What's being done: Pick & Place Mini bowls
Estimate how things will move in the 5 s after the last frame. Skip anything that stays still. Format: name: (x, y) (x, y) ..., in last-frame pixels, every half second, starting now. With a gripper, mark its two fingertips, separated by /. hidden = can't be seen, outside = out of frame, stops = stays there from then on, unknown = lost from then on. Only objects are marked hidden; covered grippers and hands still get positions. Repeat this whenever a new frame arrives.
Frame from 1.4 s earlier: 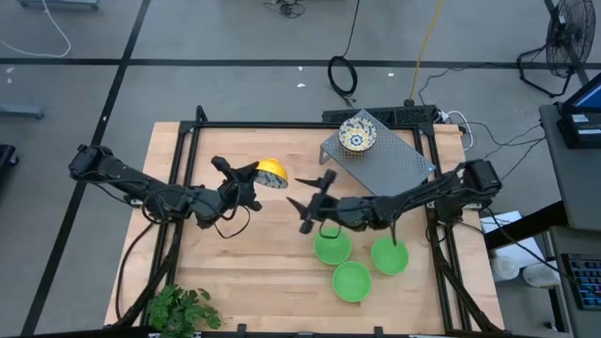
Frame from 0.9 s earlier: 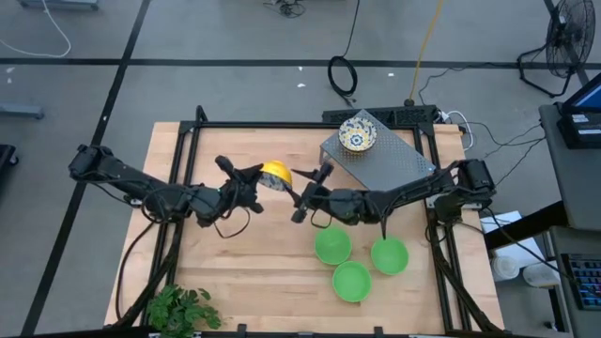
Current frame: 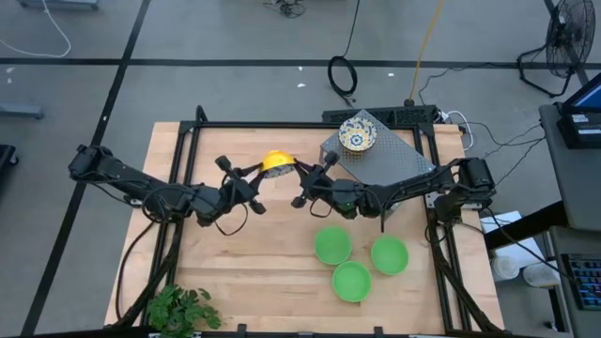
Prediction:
yellow bowl with patterned interior: (278, 164) (283, 171) (288, 177) (293, 184) (316, 153) (338, 123) (356, 108) (354, 118) (356, 124) (358, 128) (357, 130)
robot's left gripper: (264, 163)/(267, 167) (271, 172)/(276, 181) (272, 182)/(275, 191) stops
robot's right gripper: (293, 163)/(293, 163) (292, 166)/(292, 166) (289, 177)/(289, 177) (303, 168)/(303, 168) (329, 115)/(329, 115) (354, 90)/(354, 90) (374, 97)/(374, 97) (370, 109)/(370, 109) (367, 112)/(367, 112) (372, 115)/(372, 115) (369, 120)/(369, 120)

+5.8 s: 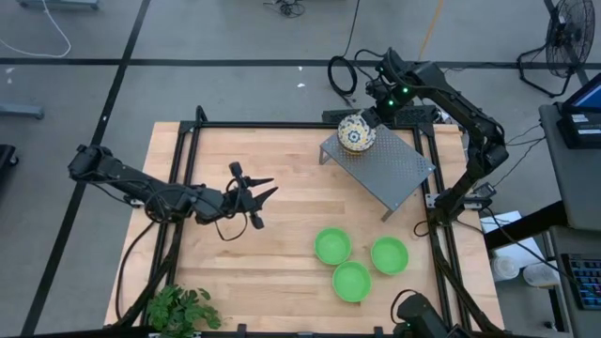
robot's right gripper: (367, 123)/(367, 123) (366, 123)/(369, 121) (368, 117)/(372, 114) (375, 164)/(377, 159) (401, 214)/(403, 210) (374, 241)/(371, 235) (367, 245)/(365, 230) (386, 251)/(388, 239) (398, 240)/(402, 233) (397, 245)/(400, 240) (396, 247)/(398, 242)

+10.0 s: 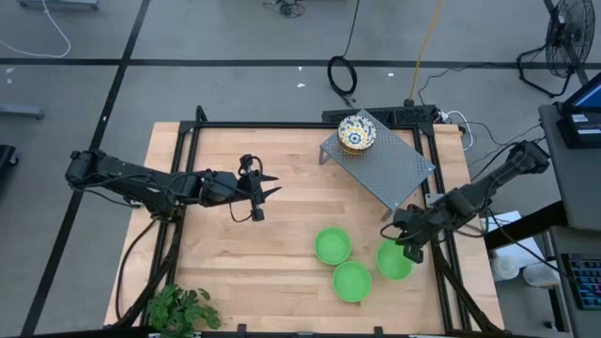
green bowl: (394, 259) (385, 252) (377, 245) (379, 202) (382, 160) (384, 126) (386, 125) (387, 124) (390, 136) (397, 166) (396, 181)
robot's right gripper: (397, 244)/(397, 244) (388, 235)/(388, 235) (381, 224)/(381, 224) (376, 204)/(376, 204) (379, 174)/(379, 174) (421, 106)/(421, 106) (426, 98)/(426, 98) (397, 116)/(397, 116) (398, 122)/(398, 122) (405, 153)/(405, 153) (404, 168)/(404, 168)

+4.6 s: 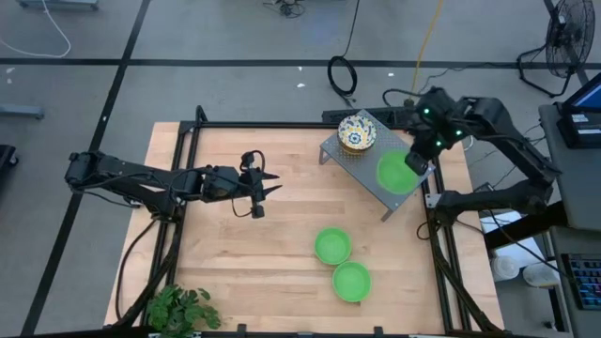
green bowl: (398, 172) (396, 182) (395, 183) (395, 181) stops
robot's right gripper: (406, 158)/(406, 158) (403, 167)/(403, 167) (404, 172)/(404, 172) (403, 167)/(404, 166) (402, 166)/(406, 162) (403, 165)/(407, 159) (402, 158)/(406, 152) (376, 163)/(378, 157) (345, 211)/(344, 203) (339, 251)/(336, 243) (355, 274)/(353, 266)

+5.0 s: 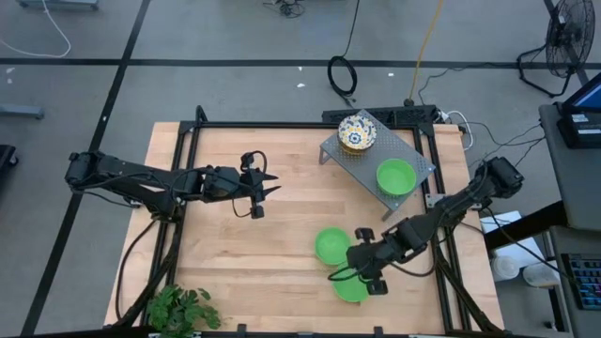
green bowl: (352, 282) (352, 282) (353, 282) (354, 282) (357, 281) (362, 281) (366, 281) (368, 280) (369, 279) (369, 276) (362, 264)
robot's right gripper: (355, 274)/(353, 266) (360, 268)/(359, 262) (358, 271)/(358, 265) (360, 272)/(360, 266) (366, 268)/(368, 262) (366, 267)/(367, 262) (367, 265)/(367, 264) (367, 265)/(367, 264) (363, 261)/(363, 261) (363, 258)/(363, 258) (359, 244)/(359, 244)

